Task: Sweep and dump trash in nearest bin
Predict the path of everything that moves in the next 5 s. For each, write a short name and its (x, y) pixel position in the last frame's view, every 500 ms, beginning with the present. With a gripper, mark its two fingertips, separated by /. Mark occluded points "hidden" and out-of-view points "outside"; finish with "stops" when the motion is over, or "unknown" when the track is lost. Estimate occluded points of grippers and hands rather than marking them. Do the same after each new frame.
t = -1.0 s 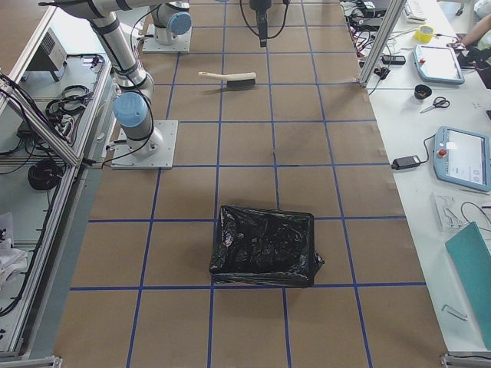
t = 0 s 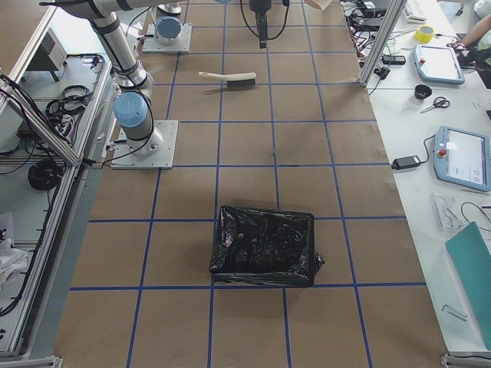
beige dustpan: (318, 2) (316, 19) (315, 35) (314, 49) (312, 59) (311, 70) (309, 76) (307, 77) (305, 78) stops
robot's left gripper: outside outside/(289, 1) (287, 20)/(285, 23) (286, 37)/(285, 41) (287, 54)/(286, 57) (283, 62)/(283, 66) (280, 64)/(280, 68) (278, 66)/(278, 70) stops

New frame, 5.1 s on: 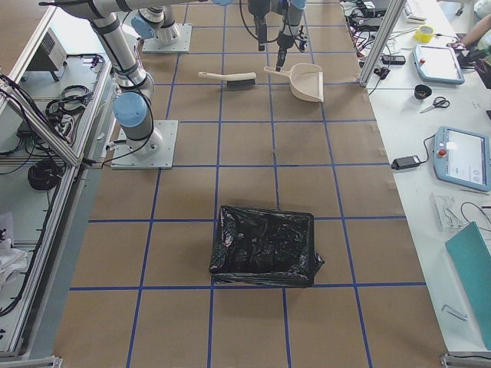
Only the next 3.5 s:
robot's left gripper: (277, 67)/(276, 72) (279, 62)/(278, 73) (286, 39)/(284, 52) (286, 16)/(286, 29) outside/(281, 7) outside outside outside

